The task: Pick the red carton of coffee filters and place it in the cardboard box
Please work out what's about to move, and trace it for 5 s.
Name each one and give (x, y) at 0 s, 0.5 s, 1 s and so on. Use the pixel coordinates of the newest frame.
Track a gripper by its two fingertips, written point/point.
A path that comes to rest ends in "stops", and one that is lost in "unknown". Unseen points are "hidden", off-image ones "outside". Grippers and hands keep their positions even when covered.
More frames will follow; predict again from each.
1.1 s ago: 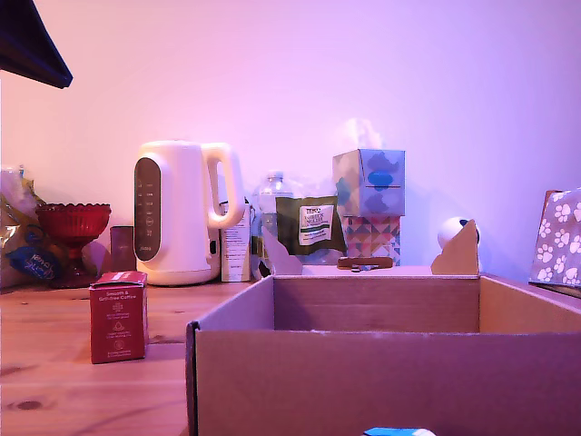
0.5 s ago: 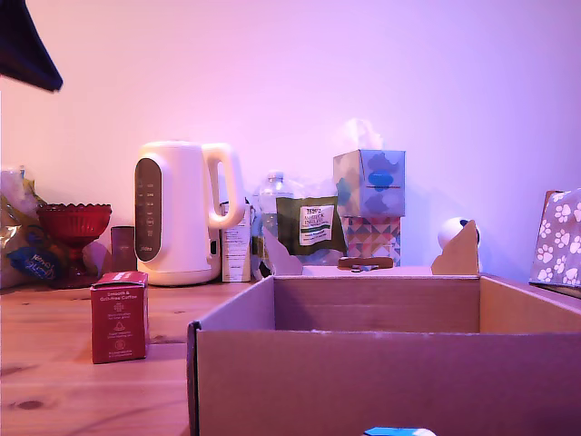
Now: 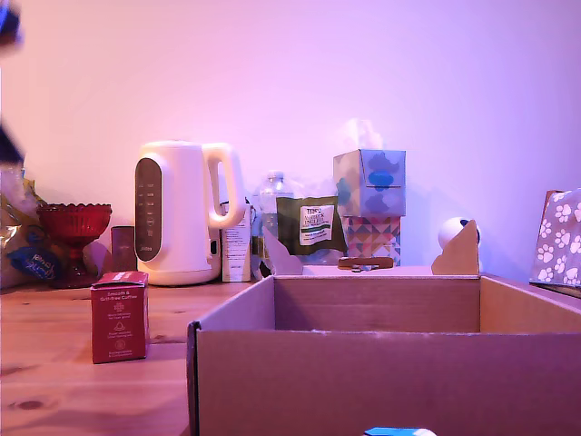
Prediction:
red carton of coffee filters: (119, 317) (119, 317) (119, 317) (116, 317) (105, 298) (99, 213) (149, 131) (275, 146) (349, 191) (372, 279) (376, 326)
black robot gripper: (22, 161)/(0, 173) (119, 208)/(58, 225) (148, 256)/(77, 260) (144, 309)/(79, 316) (132, 309)/(88, 308) (125, 230)/(98, 230) (174, 138)/(150, 144) (298, 152)/(272, 160) (372, 202)/(344, 206) (398, 290)/(367, 288) (366, 221)/(333, 223)

